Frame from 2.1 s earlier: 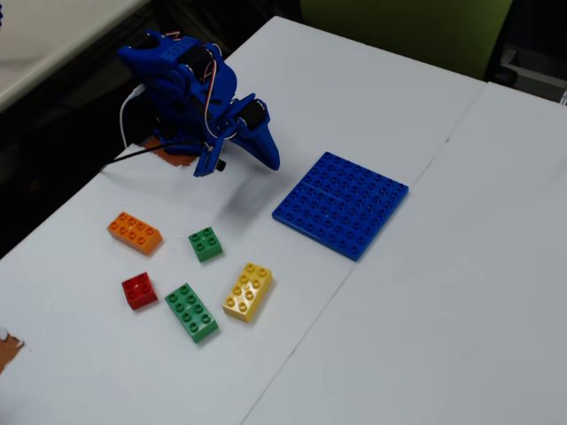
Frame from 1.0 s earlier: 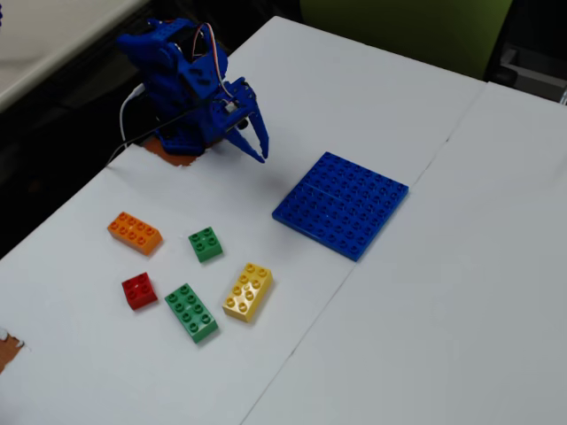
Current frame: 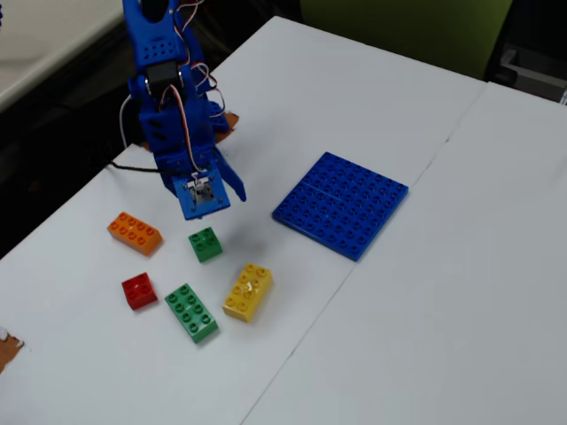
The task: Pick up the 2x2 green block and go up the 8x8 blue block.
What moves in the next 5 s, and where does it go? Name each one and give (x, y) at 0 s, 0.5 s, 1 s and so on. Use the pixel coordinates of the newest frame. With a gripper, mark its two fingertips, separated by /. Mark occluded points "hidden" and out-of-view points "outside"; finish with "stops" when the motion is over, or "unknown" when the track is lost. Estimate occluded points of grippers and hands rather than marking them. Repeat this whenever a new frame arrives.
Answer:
green 2x2 block: (206, 244) (206, 244) hidden hidden hidden (203, 198) (209, 153) (219, 76) (259, 48) (318, 51) (363, 66)
blue robot gripper: (190, 211)/(244, 200) (178, 244)/(224, 223) (186, 252)/(227, 236) (191, 252)/(222, 240) (191, 239)/(218, 227) (190, 217)/(216, 203) (196, 165)/(223, 147) (207, 93)/(236, 71) (247, 66)/(274, 40) (306, 70)/(330, 40) (351, 85)/(372, 53)

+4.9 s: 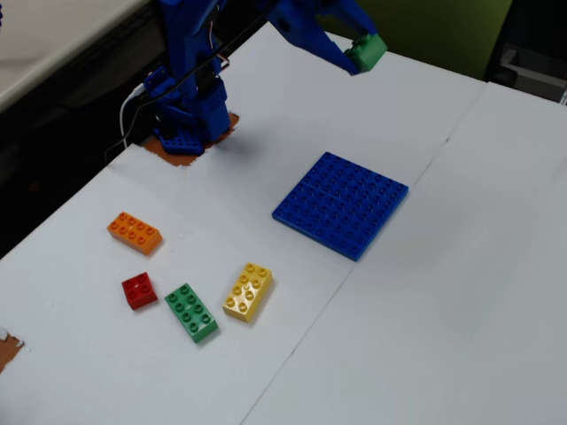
green 2x2 block: (366, 53) (351, 118) (342, 146) stops
blue robot gripper: (353, 73)/(375, 39) (339, 133)/(359, 107) (331, 159)/(350, 136) stops

